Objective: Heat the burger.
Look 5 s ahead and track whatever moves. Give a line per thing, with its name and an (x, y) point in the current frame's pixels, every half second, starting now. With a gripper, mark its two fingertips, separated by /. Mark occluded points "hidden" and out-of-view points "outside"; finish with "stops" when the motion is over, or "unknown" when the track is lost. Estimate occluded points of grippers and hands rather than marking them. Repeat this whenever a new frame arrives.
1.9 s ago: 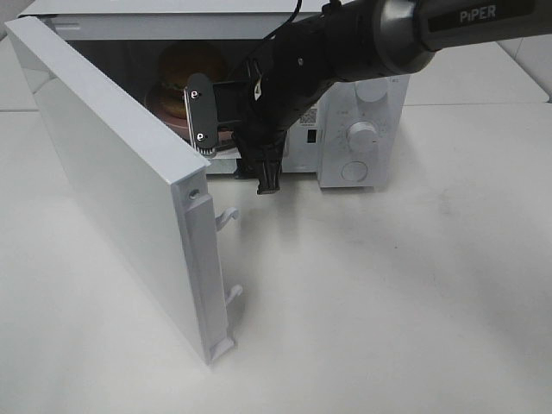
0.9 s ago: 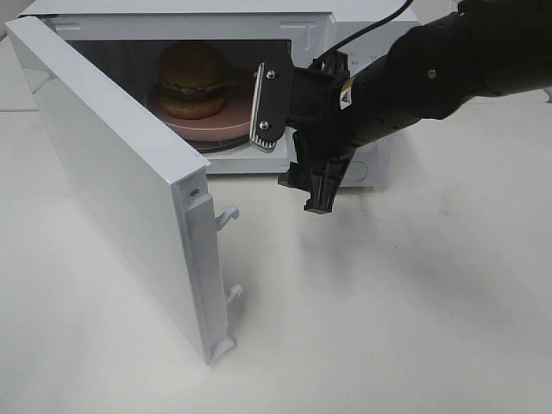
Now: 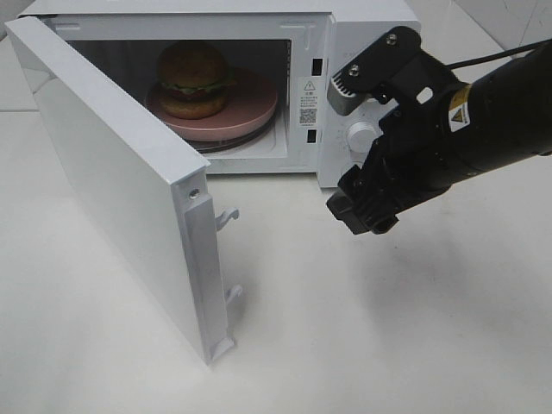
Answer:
right gripper: (330, 207)/(342, 180) (397, 241)/(406, 205) outside outside outside outside outside outside outside outside outside

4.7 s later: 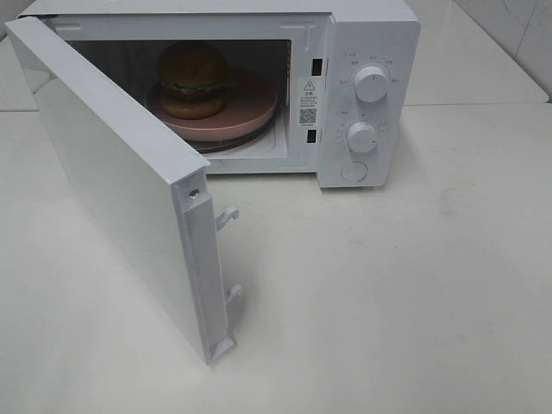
white microwave door: (126, 184) (126, 184) (126, 184) (126, 184) (126, 184) (126, 184) (126, 184) (126, 184) (126, 184) (140, 174) (167, 145)
left gripper: outside outside outside outside outside outside outside outside outside (66, 115)/(72, 124) (125, 99)/(132, 106)

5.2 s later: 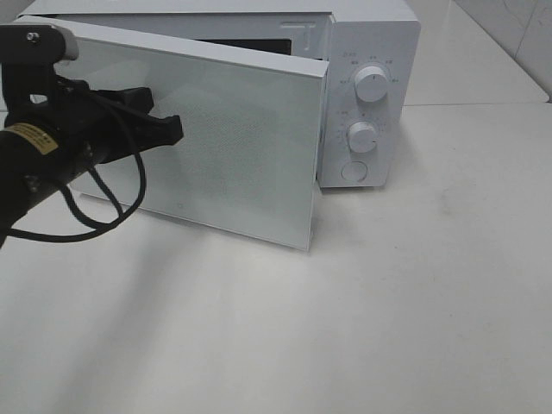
white microwave door: (177, 134) (180, 118) (180, 108) (180, 103) stops
left gripper: (146, 92)/(153, 98) (192, 84)/(200, 89) (227, 78)/(236, 82) (243, 70)/(252, 73) (235, 97)/(245, 102) (221, 169)/(230, 175) (128, 186)/(139, 194) (3, 185)/(17, 203) outside outside outside

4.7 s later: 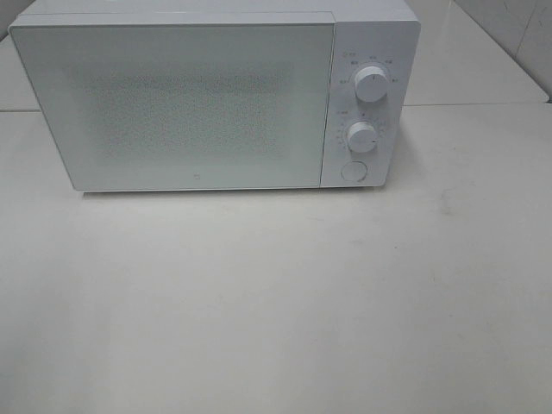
right gripper: outside outside outside outside outside outside outside outside outside (493, 121)/(525, 91) (438, 123)/(465, 99)

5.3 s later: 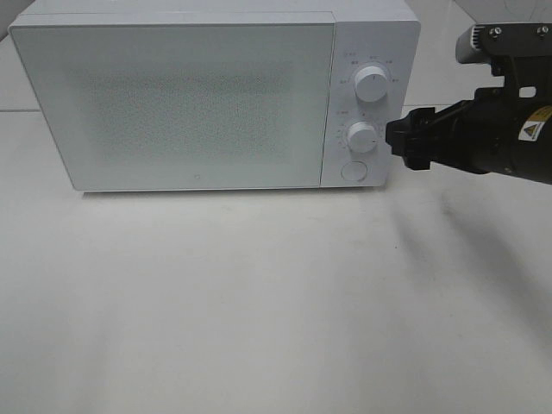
right gripper: (388, 133)/(412, 113) (338, 138)/(367, 131) (342, 140)/(384, 140) (345, 155)/(389, 156) (344, 158)/(389, 160) (339, 139)/(385, 141) (332, 133)/(381, 135) (329, 133)/(378, 134) (326, 132)/(376, 133) (328, 131)/(377, 133) (337, 130)/(381, 133)

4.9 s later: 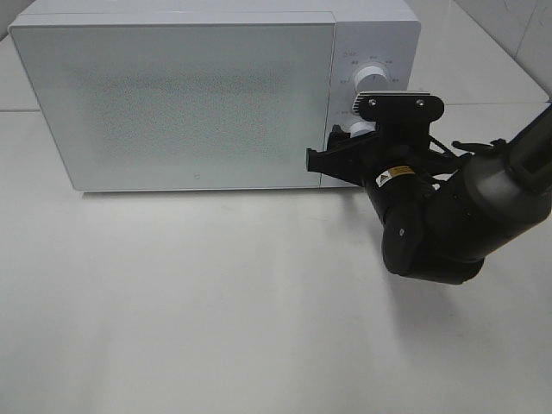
right gripper: (336, 130)/(382, 133) (344, 131)/(378, 133) (350, 130)/(374, 137) (355, 126)/(370, 144) (361, 123)/(365, 150) (367, 124)/(358, 151) (368, 124)/(357, 152) (367, 123)/(357, 152) (368, 124)/(359, 160) (373, 131)/(365, 182) (379, 146)/(381, 198)

